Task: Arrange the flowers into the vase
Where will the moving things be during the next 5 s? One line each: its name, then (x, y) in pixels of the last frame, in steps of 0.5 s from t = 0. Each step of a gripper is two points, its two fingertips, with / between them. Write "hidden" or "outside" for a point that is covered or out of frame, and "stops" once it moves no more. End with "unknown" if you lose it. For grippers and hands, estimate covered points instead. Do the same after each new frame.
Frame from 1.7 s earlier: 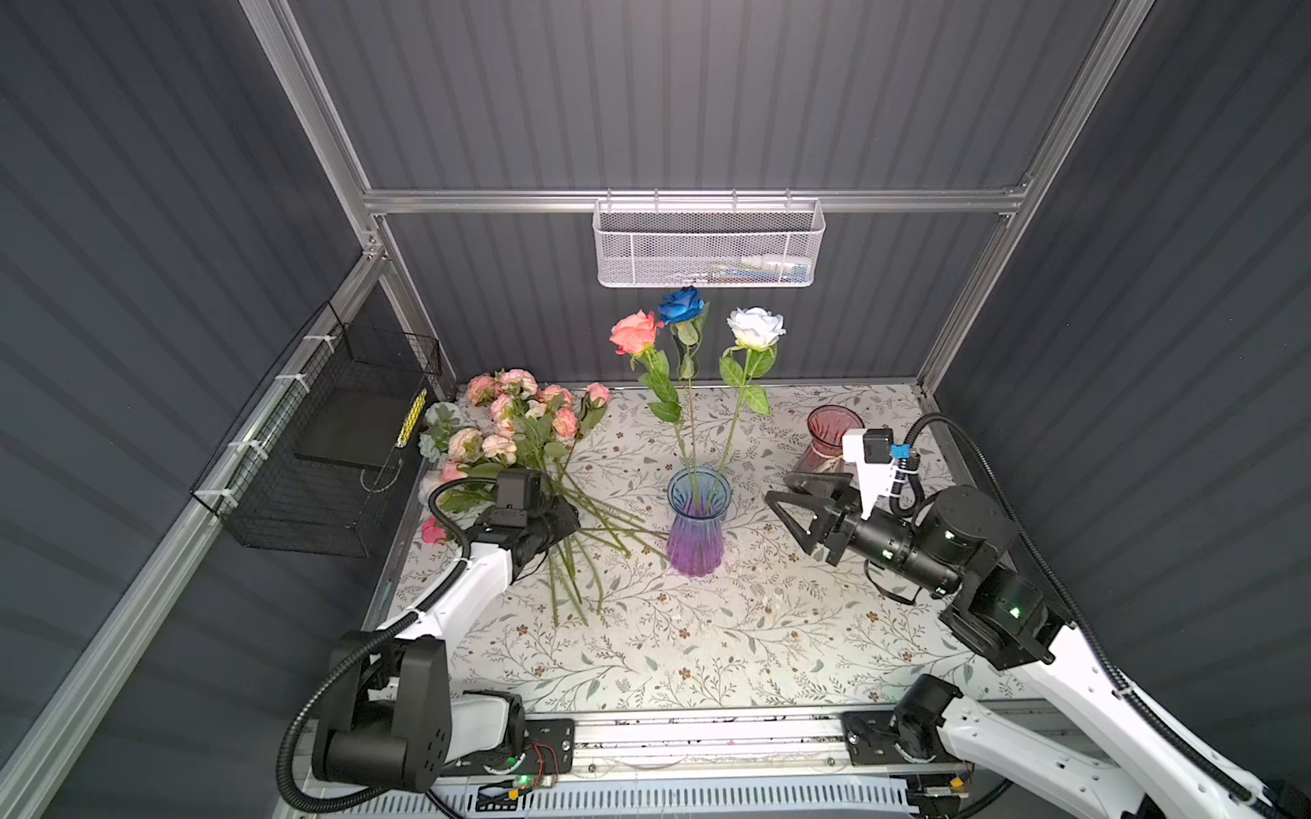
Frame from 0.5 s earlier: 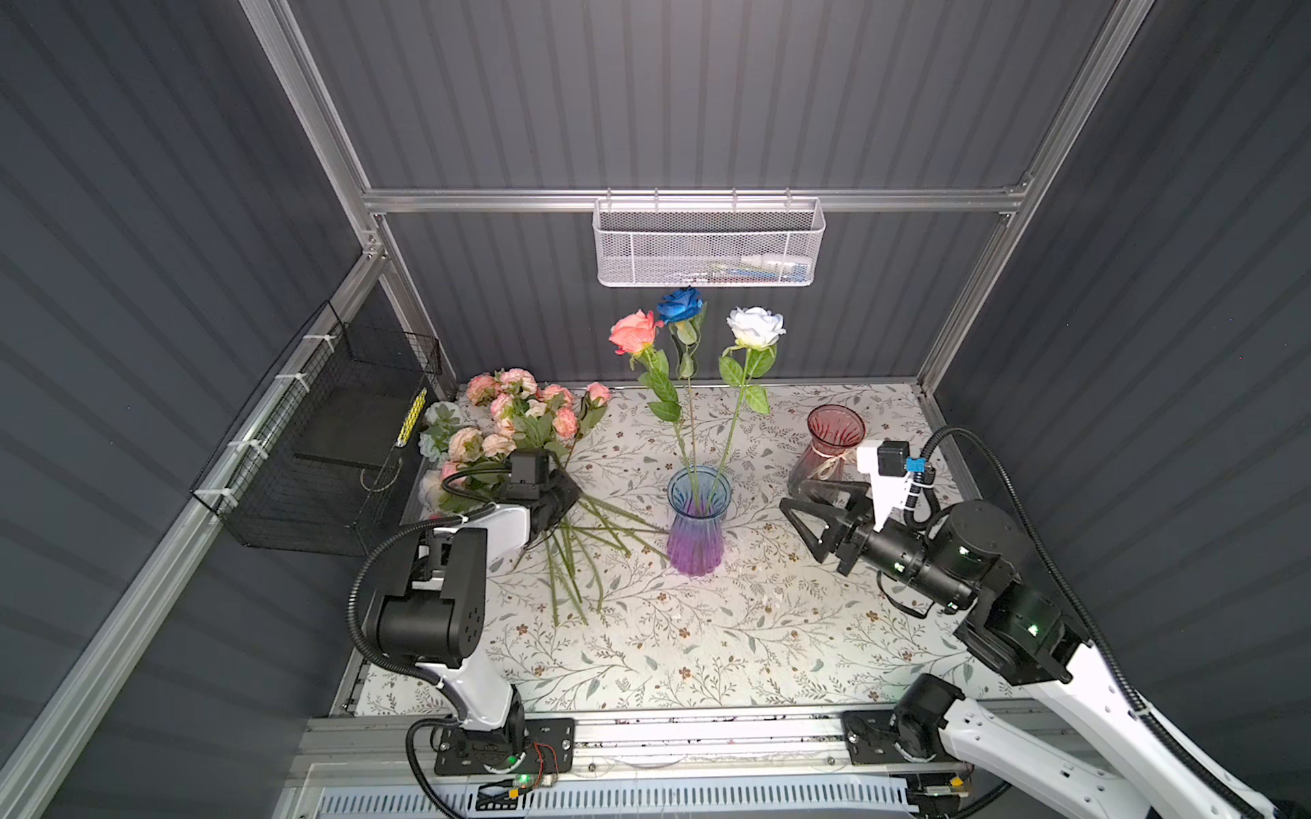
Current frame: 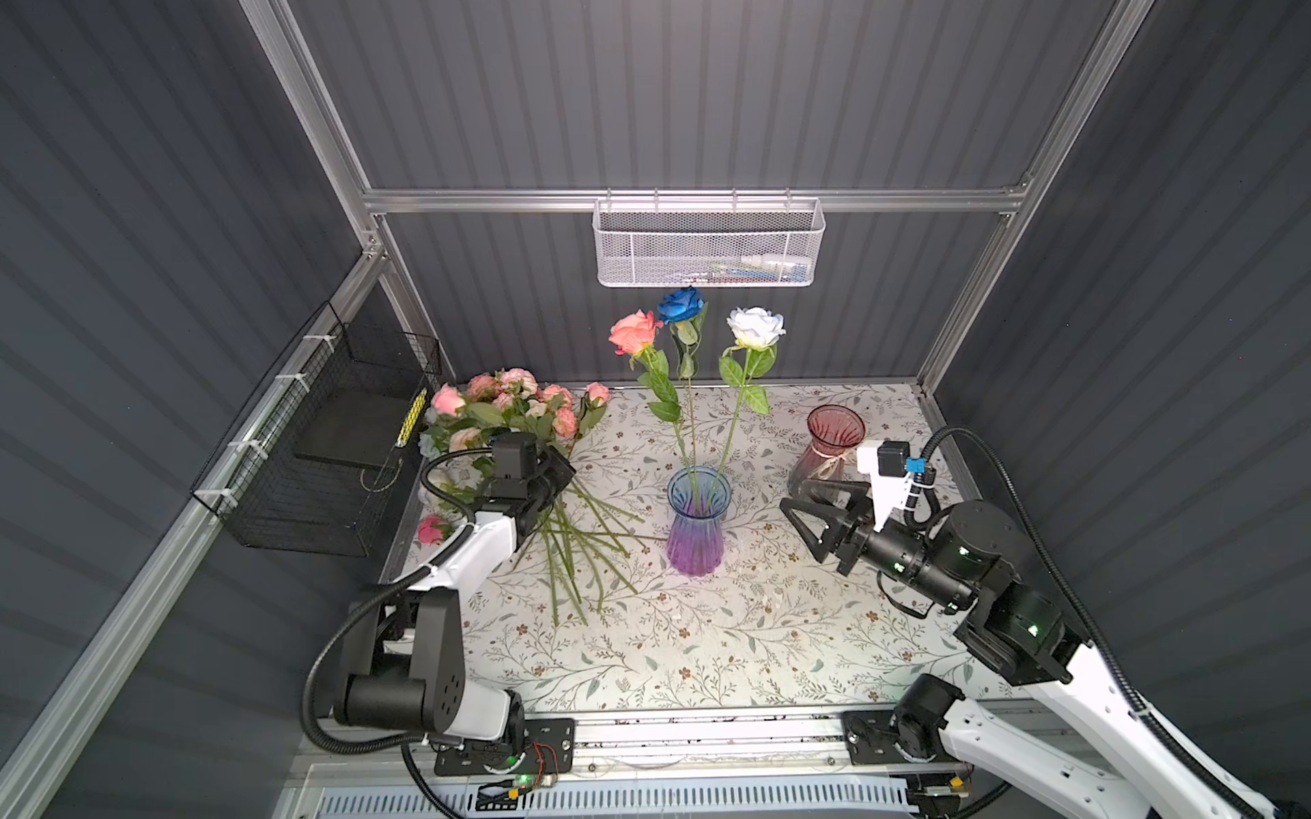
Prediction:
pale pink rose: (510, 457) (526, 411) (543, 366) (579, 366) (621, 367) (687, 295) (646, 365) (649, 416) stops
robot's left gripper: (565, 462)/(567, 461) (551, 407)/(553, 405) (594, 434)/(595, 434) (606, 467)/(607, 469) (587, 439)/(609, 471) (562, 469)/(597, 482) (561, 478)/(597, 486) (541, 495)/(583, 485) (555, 527)/(579, 513) (547, 502)/(563, 492) (551, 490)/(562, 483)
robot's right gripper: (782, 501)/(801, 483) (780, 498)/(799, 478) (675, 509)/(687, 475) (594, 524)/(601, 507) (652, 510)/(653, 507) (684, 424)/(686, 423) (671, 453)/(674, 451) (699, 476)/(728, 454) (732, 501)/(755, 478) (744, 511)/(766, 488) (750, 511)/(774, 489)

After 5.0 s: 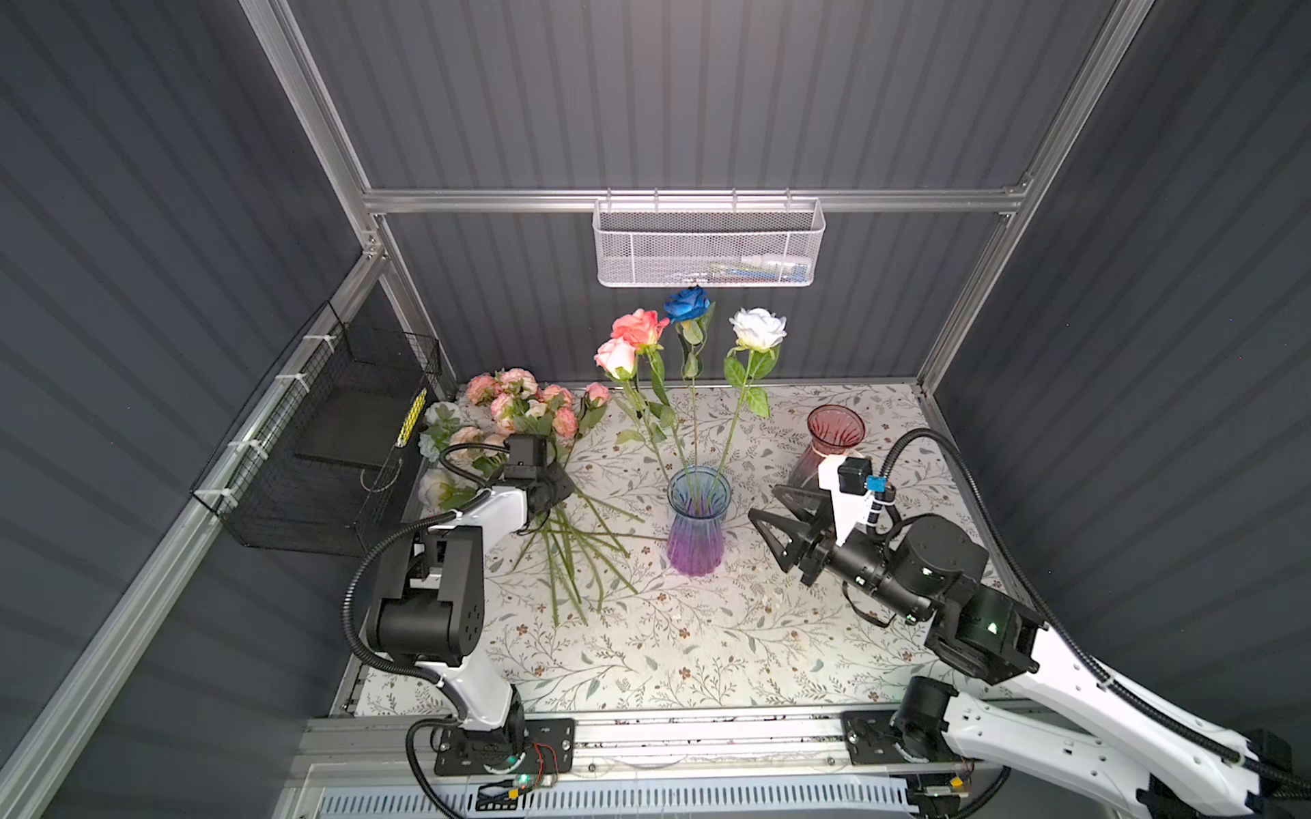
pink peony stem with bud: (533, 455) (531, 429) (511, 376) (528, 349) (555, 330) (582, 311) (657, 331) (739, 316) (813, 235) (731, 317) (740, 381)
robot's left gripper: (550, 490)/(562, 482) (554, 474)/(556, 473) (536, 426)/(538, 425) (550, 434)/(552, 434) (586, 469)/(587, 471) (591, 492)/(592, 495) (586, 466)/(596, 511) (536, 461)/(572, 483) (538, 478)/(576, 482) (537, 480)/(576, 483) (539, 490)/(578, 487)
robot's right gripper: (750, 511)/(773, 489) (756, 511)/(779, 488) (756, 514)/(780, 490) (695, 526)/(711, 492) (612, 513)/(629, 471) (564, 471)/(578, 431) (578, 461)/(579, 458) (727, 458)/(728, 455) (746, 355)/(749, 353) (707, 392)/(710, 390) (706, 439)/(734, 420)

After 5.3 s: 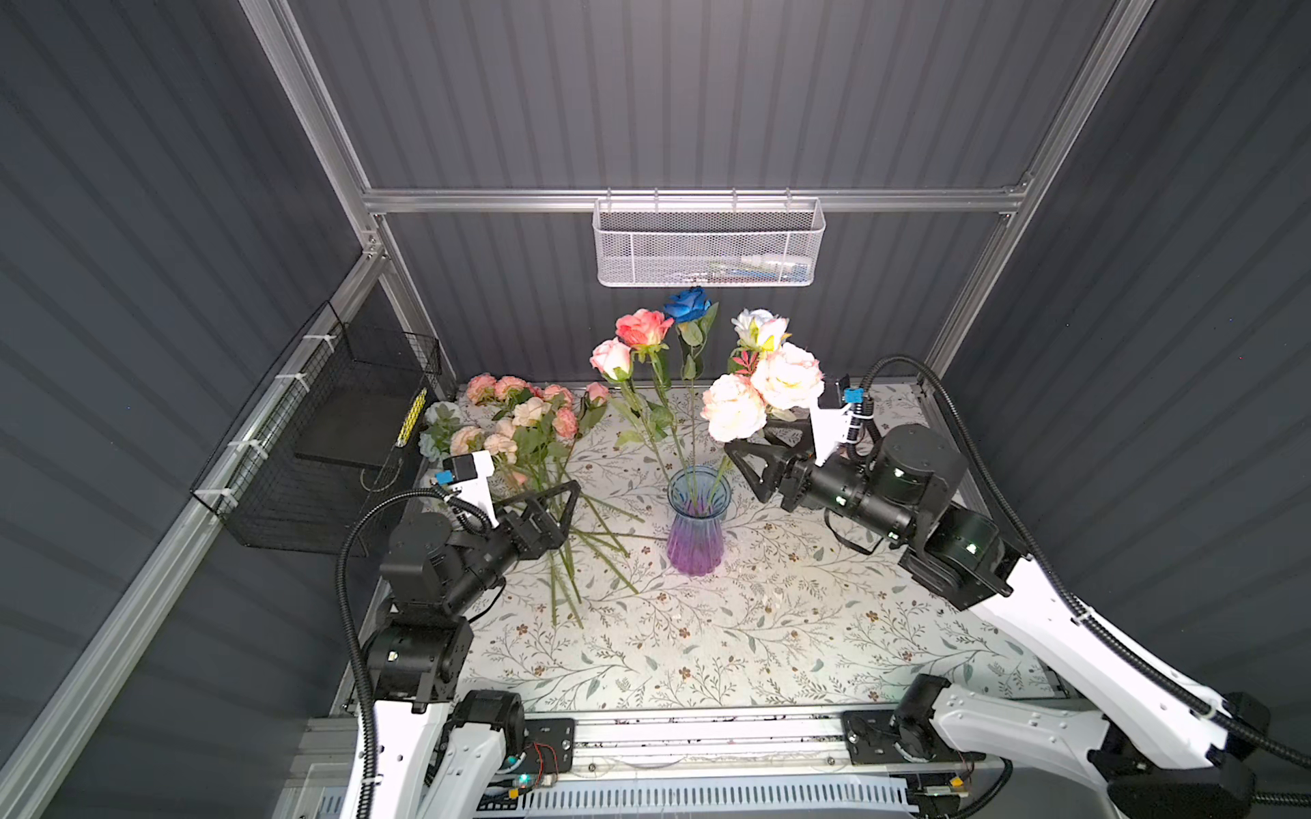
pink peony stem with bud: (746, 420) (749, 435) (732, 395) (726, 372) stops
cream peony stem with bud: (514, 495) (514, 495) (514, 495) (514, 495) (514, 495) (514, 495) (514, 495) (514, 495) (514, 495) (504, 464) (502, 425)
blue rose: (692, 381) (698, 381) (701, 381) (684, 384) (674, 386) stops
robot's left gripper: (539, 493)/(578, 485) (539, 494)/(577, 483) (545, 495)/(582, 481) (548, 495)/(584, 482) (549, 493)/(585, 478) (544, 510)/(573, 491) (527, 523)/(543, 511) (521, 514)/(533, 504) (525, 512)/(530, 507) (516, 475)/(519, 473) (529, 451)/(532, 449)
robot's right gripper: (726, 445)/(755, 425) (741, 467)/(770, 447) (710, 405)/(730, 398) (696, 417)/(731, 407) (744, 480)/(771, 461) (749, 522)/(774, 501) (758, 522)/(784, 501) stops

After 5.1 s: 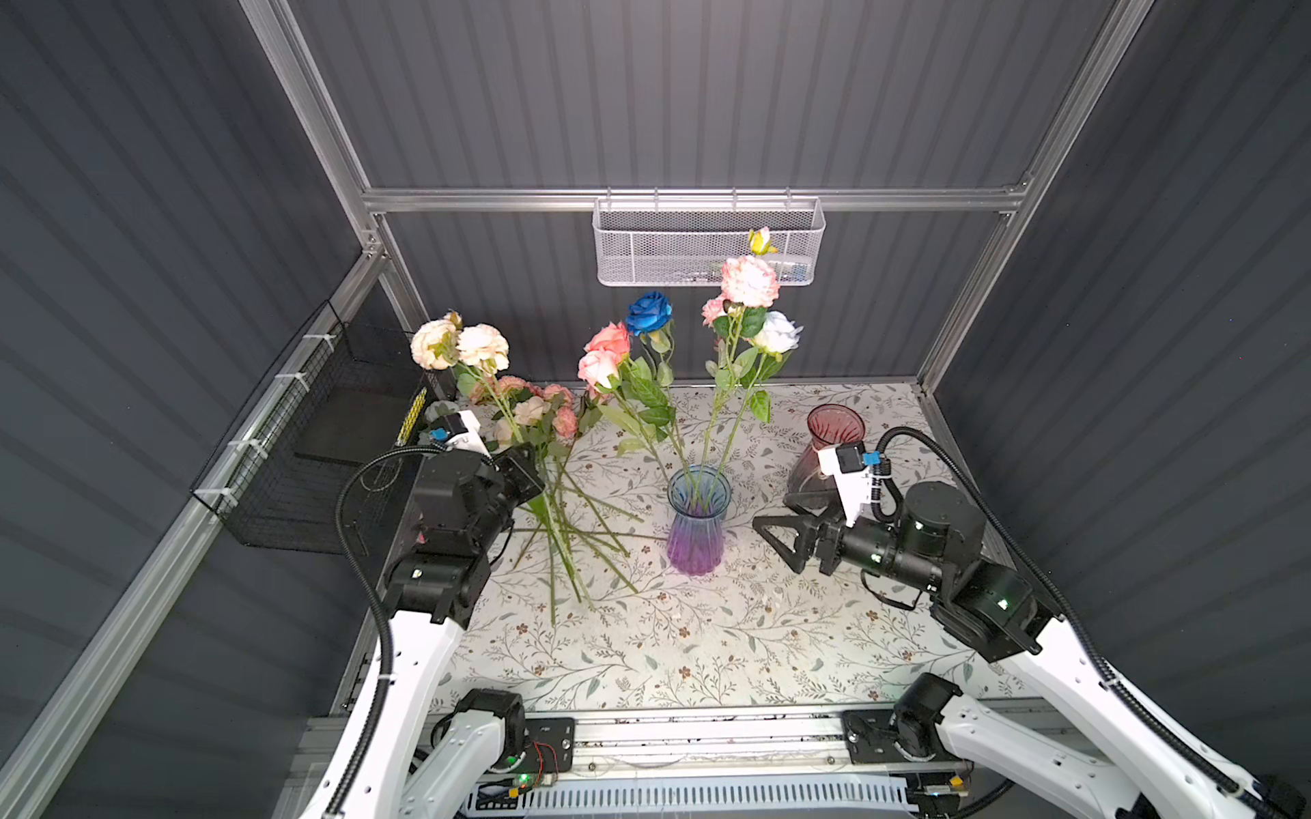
cream peony stem with bud: (502, 420) (496, 338) (526, 317) (539, 317) (616, 311) (732, 279) (708, 355) (696, 389) stops
robot's left gripper: (527, 449)/(530, 447) (534, 417)/(537, 417) (561, 436)/(563, 439) (566, 441)/(567, 444) (536, 428)/(565, 464) (524, 456)/(561, 475) (531, 469)/(569, 481) (530, 489)/(570, 485) (550, 526)/(575, 510) (540, 534)/(558, 524) (535, 553)/(557, 542)
robot's right gripper: (755, 522)/(783, 500) (715, 517)/(727, 482) (574, 542)/(585, 488) (544, 532)/(545, 524) (640, 493)/(641, 490) (689, 410)/(691, 408) (676, 473)/(692, 461) (694, 496)/(723, 474) (726, 514)/(749, 490) (745, 521)/(767, 496) (750, 521)/(773, 496)

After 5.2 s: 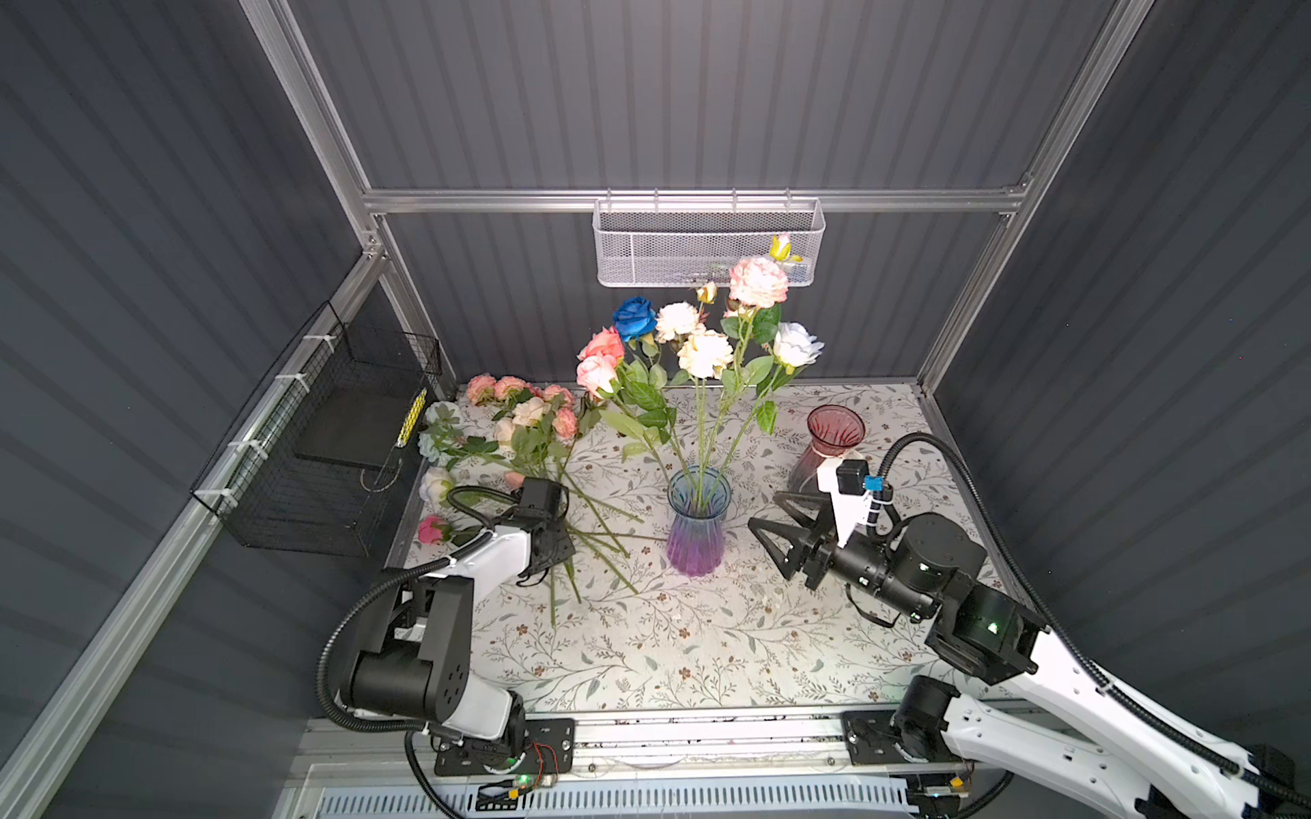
large blush rose: (541, 487) (516, 431) (485, 330) (532, 283) (596, 288) (629, 309) (731, 332) (724, 346) (698, 395) (692, 405) (692, 405)
robot's left gripper: (542, 555)/(557, 548) (546, 529)/(549, 528) (530, 434)/(533, 433) (591, 459)/(592, 461) (602, 484)/(603, 486) (594, 466)/(613, 496) (568, 471)/(600, 487) (562, 482)/(597, 492) (563, 492)/(599, 493) (558, 508)/(584, 495) (560, 533)/(577, 523)
robot's right gripper: (750, 521)/(774, 496) (749, 521)/(773, 495) (739, 509)/(762, 481) (644, 454)/(654, 423) (567, 414)/(574, 391) (596, 433)/(596, 431) (729, 416)/(731, 413) (692, 399)/(694, 397) (693, 471)/(721, 455) (739, 503)/(759, 486) (762, 517)/(780, 499)

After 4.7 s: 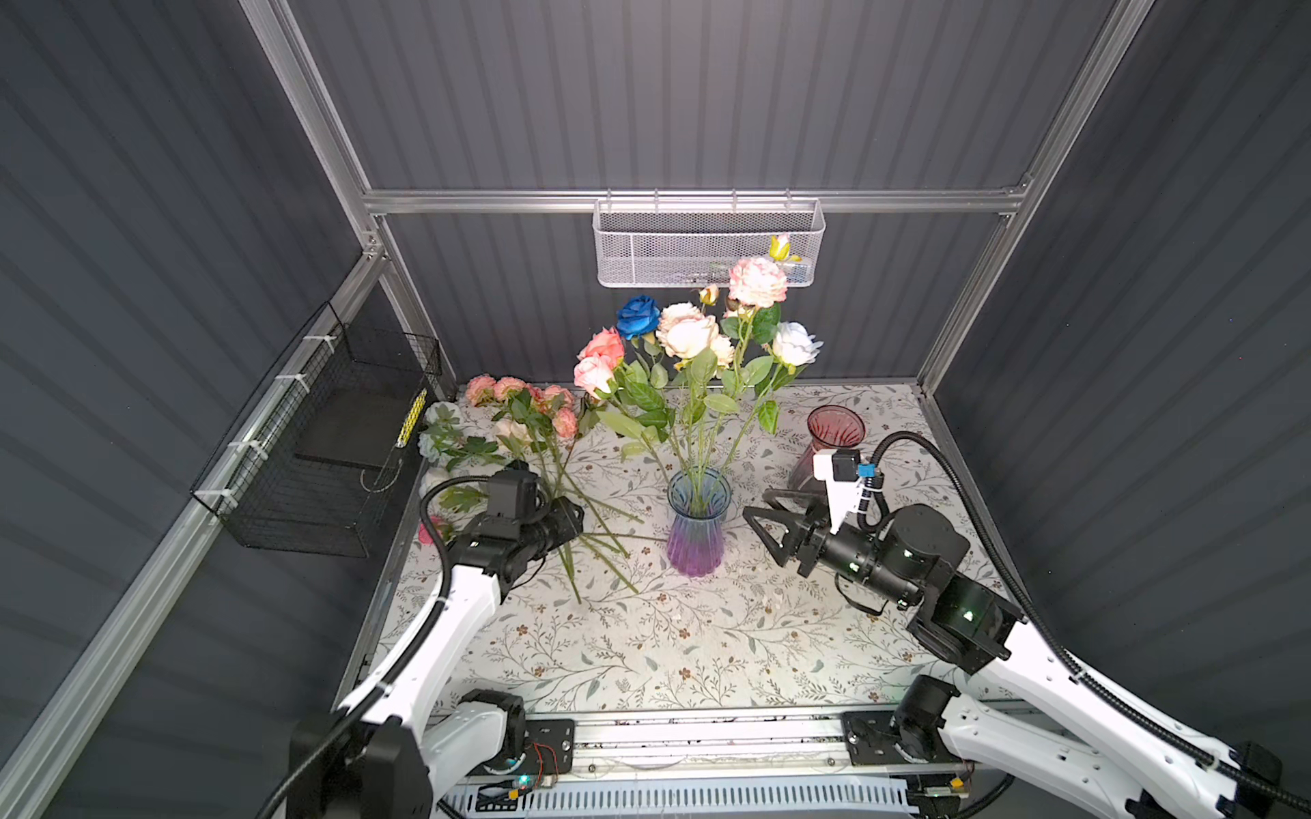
cream rose: (555, 498) (555, 498) (555, 498) (551, 470) (517, 413) (525, 350) (566, 345) (610, 353) (743, 334) (760, 340) (734, 389)
robot's left gripper: (561, 521)/(581, 509) (560, 528)/(575, 519) (557, 514)/(567, 507) (557, 494)/(559, 493) (534, 444)/(536, 443) (546, 429)/(548, 429) (582, 458)/(583, 460) (588, 468)/(591, 476) (547, 449)/(575, 485) (548, 478)/(580, 489) (554, 485)/(585, 489)
robot's right gripper: (745, 510)/(764, 493) (768, 519)/(786, 500) (771, 523)/(789, 504) (772, 523)/(791, 504) (774, 521)/(794, 500) (732, 523)/(740, 492) (607, 545)/(619, 503) (570, 526)/(571, 521) (666, 503)/(667, 500) (691, 419)/(693, 418) (689, 495)/(715, 476)

